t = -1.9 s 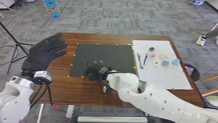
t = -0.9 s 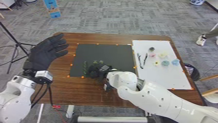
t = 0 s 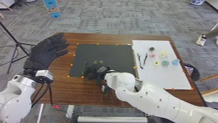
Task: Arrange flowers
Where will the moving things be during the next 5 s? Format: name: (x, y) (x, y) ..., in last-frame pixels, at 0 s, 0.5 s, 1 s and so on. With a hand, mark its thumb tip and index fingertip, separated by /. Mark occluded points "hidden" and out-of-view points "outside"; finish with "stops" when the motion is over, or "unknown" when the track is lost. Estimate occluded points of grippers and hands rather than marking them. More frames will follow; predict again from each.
dark green forked sprig: (142, 60) (142, 60) (142, 60) (142, 60) (142, 60) (142, 60) (142, 60) hidden hidden hidden (135, 62)
left black-gloved robot hand: (50, 41)/(63, 34) (47, 43)/(60, 36) (44, 45)/(58, 38) (44, 48)/(58, 40) (44, 50)/(58, 43) (45, 51)/(59, 44) (46, 52)/(59, 45) stops
right black-gloved robot hand: (87, 77)/(85, 72) (113, 62)/(115, 57) (139, 48)/(145, 41) (134, 57)/(141, 51) (132, 62)/(140, 57) (134, 62)/(141, 56) (136, 61)/(141, 55) (135, 61)/(137, 55) (131, 63)/(132, 57) (128, 63)/(130, 57) (135, 61)/(137, 54)

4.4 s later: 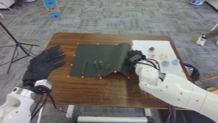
dark green forked sprig: hidden (136, 62) (134, 62) (134, 62) (134, 62) (133, 62) (130, 62) (129, 62) (129, 62) (128, 62) hidden
right black-gloved robot hand: (127, 64)/(129, 57) (135, 63)/(136, 56) (137, 53)/(139, 47) (136, 58)/(138, 51) (134, 62)/(137, 55) (132, 66)/(134, 58) (127, 66)/(129, 60) (125, 66)/(128, 60) (125, 65)/(130, 59) (125, 64)/(133, 57) (118, 64)/(125, 57)

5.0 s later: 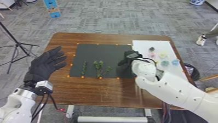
left black-gloved robot hand: (48, 53)/(61, 47) (48, 54)/(62, 47) (48, 54)/(62, 47) (48, 54)/(62, 47) (48, 54)/(61, 48) (48, 54)/(61, 48) (48, 54)/(62, 48) (48, 54)/(61, 48) (47, 54)/(61, 48) (47, 54)/(60, 48) (43, 53)/(57, 46)
right black-gloved robot hand: (118, 64)/(125, 57) (122, 67)/(122, 60) (118, 72)/(118, 64) (116, 74)/(116, 66) (117, 75)/(117, 67) (117, 75)/(116, 68) (114, 75)/(116, 67) (122, 72)/(126, 64) (139, 66)/(142, 58) (156, 61)/(158, 53) (154, 63)/(156, 57)

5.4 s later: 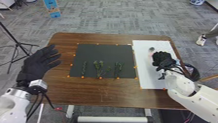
white flower: (154, 64) (122, 56) (82, 61) (74, 65) (69, 67) (69, 68) (68, 68) stops
left black-gloved robot hand: (41, 52)/(54, 45) (40, 47)/(54, 41) (39, 36)/(53, 30) (46, 29)/(60, 24) (50, 25)/(65, 19) (51, 24)/(66, 19) (52, 24)/(67, 19) (54, 24)/(69, 18) (57, 24)/(72, 18) stops
right black-gloved robot hand: (153, 64)/(154, 59) (124, 57)/(123, 53) (84, 62)/(81, 57) (76, 66)/(73, 60) (71, 68)/(67, 62) (71, 67)/(66, 61) (72, 67)/(66, 60) (72, 69)/(66, 62) (71, 72)/(68, 66) (71, 74)/(68, 69) (72, 75)/(69, 70)

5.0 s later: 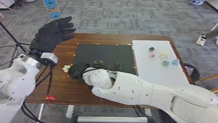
white flower: (67, 69) (67, 69) (67, 69) (67, 69) (67, 69) (67, 68) (69, 69) (73, 68) (76, 68) (77, 69) (78, 69)
left black-gloved robot hand: (56, 23)/(72, 17) (50, 27)/(65, 21) (48, 29)/(63, 22) (53, 26)/(68, 20) (58, 24)/(73, 19) (59, 23)/(74, 19) (49, 24)/(64, 18) (46, 27)/(61, 21) (45, 30)/(61, 23) stops
right black-gloved robot hand: (72, 75)/(69, 70) (76, 74)/(74, 68) (79, 72)/(76, 64) (76, 72)/(73, 63) (72, 74)/(69, 66) (71, 79)/(67, 71) (73, 80)/(70, 73) (77, 79)/(74, 72) (79, 78)/(76, 71) (78, 77)/(73, 69) (76, 77)/(71, 67)

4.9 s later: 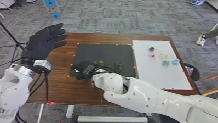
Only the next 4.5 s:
teal flower: (166, 63) hidden hidden (166, 63) (166, 63) (166, 63) (140, 55) hidden hidden hidden
left black-gloved robot hand: (48, 30)/(63, 24) (43, 34)/(58, 27) (38, 41)/(53, 33) (37, 43)/(52, 36) (37, 44)/(52, 37) (37, 44)/(51, 37) (36, 41)/(51, 34) (39, 36)/(54, 29) (43, 31)/(58, 25) (48, 28)/(64, 21)
right black-gloved robot hand: (77, 77)/(71, 68) (104, 66)/(103, 56) (151, 49)/(158, 41) (162, 66)/(167, 58) (162, 66)/(166, 60) (163, 66)/(165, 61) (140, 57)/(139, 52) (109, 56)/(107, 51) (92, 56)/(89, 49) (86, 55)/(82, 47)

